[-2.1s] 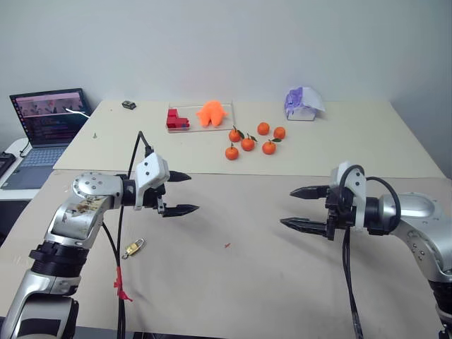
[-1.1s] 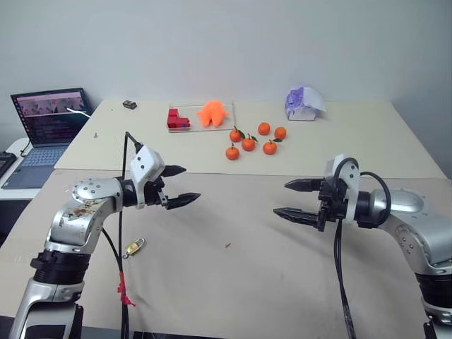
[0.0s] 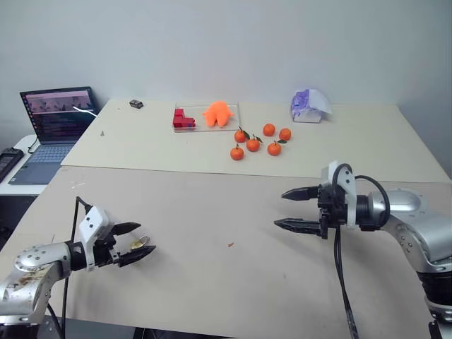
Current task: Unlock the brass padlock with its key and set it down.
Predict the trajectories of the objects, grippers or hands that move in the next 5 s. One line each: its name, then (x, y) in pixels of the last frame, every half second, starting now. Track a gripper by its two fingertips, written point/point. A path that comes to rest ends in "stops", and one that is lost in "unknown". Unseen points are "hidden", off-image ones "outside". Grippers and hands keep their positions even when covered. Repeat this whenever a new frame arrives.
brass padlock: (134, 247) (134, 247) (135, 248) (144, 244) (184, 203) (220, 224) (221, 229) stops
small silver key: (126, 256) (126, 256) (125, 256) (132, 250) (169, 206) (208, 222) (210, 228) stops
left gripper: (141, 225)/(156, 246) (144, 231)/(161, 252) (140, 239)/(156, 257) (150, 238)/(156, 246) (191, 197)/(196, 206) (228, 222)/(227, 232) (214, 208)/(214, 230) (197, 195)/(198, 225) (180, 196)/(185, 226) (163, 197)/(172, 226) (157, 192)/(168, 221)
right gripper: (281, 196)/(274, 222) (282, 193)/(274, 219) (285, 193)/(277, 219) (287, 195)/(277, 220) (289, 200)/(275, 224) (299, 204)/(280, 227) (292, 205)/(277, 231) (273, 206)/(263, 233) (250, 208)/(241, 234) (227, 210)/(219, 235) (221, 212)/(214, 236)

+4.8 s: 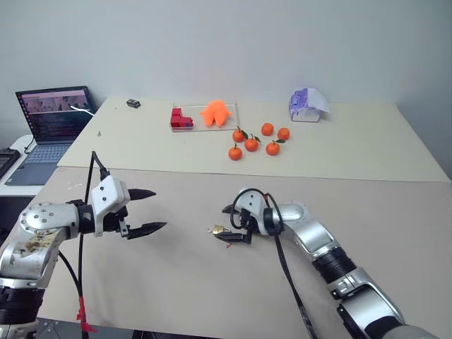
brass padlock: (221, 231) (221, 231) (222, 228) (233, 223) (259, 216) (270, 211) (271, 207) (273, 202) (268, 199) stops
small silver key: (210, 231) (210, 231) (211, 228) (222, 223) (247, 216) (257, 211) (258, 206) (259, 202) (254, 198) stops
left gripper: (157, 194)/(167, 222) (157, 191)/(168, 219) (157, 189)/(168, 218) (170, 189)/(180, 216) (199, 193)/(209, 215) (221, 196)/(230, 212) (234, 196)/(240, 206) (246, 196)/(249, 200) (249, 196)/(251, 199) stops
right gripper: (221, 211)/(214, 235) (221, 213)/(213, 237) (220, 218)/(215, 233) (230, 218)/(227, 227) (255, 210)/(253, 222) (265, 205)/(264, 218) (267, 200)/(265, 214) (269, 195)/(266, 209) (264, 191)/(261, 206) stops

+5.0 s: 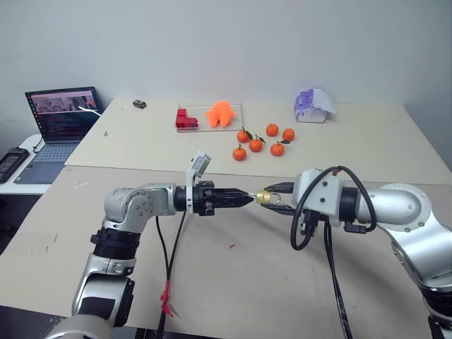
left gripper: (251, 196)/(254, 200) (256, 194)/(257, 196) (259, 192)/(260, 195) (256, 188)/(255, 192) (254, 188)/(251, 192) (259, 192)/(257, 195) (270, 194)/(266, 197) (271, 194)/(268, 196) (267, 193)/(264, 195) stops
right gripper: (263, 189)/(261, 204) (265, 190)/(262, 205) (269, 189)/(265, 204) (265, 187)/(261, 202) (263, 187)/(260, 202) (263, 187)/(259, 202) (263, 186)/(259, 202) (263, 186)/(260, 201) (270, 180)/(263, 206) (286, 176)/(278, 199) (273, 190)/(272, 193)

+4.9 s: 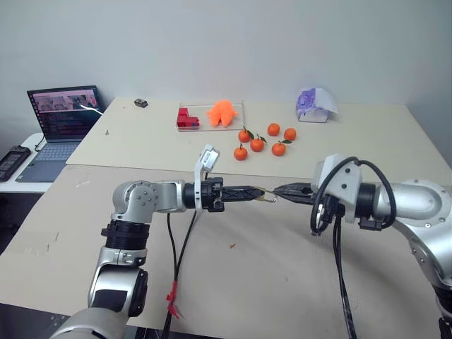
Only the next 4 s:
brass padlock: (263, 194) (262, 195) (258, 195) (256, 195) (254, 202) (250, 216) (257, 226) (257, 228) (252, 227)
left gripper: (265, 193)/(263, 195) (264, 193)/(262, 195) (262, 192)/(259, 194) (259, 191)/(257, 194) (257, 197)/(255, 200) (254, 210)/(252, 213) (262, 221)/(259, 224) (245, 215)/(242, 218) (214, 203)/(209, 207)
right gripper: (273, 189)/(273, 192) (269, 193)/(269, 195) (265, 195)/(264, 197) (266, 202)/(265, 204) (275, 198)/(272, 208) (272, 180)/(266, 210) (275, 168)/(265, 207) (276, 166)/(266, 205) (273, 170)/(263, 209)

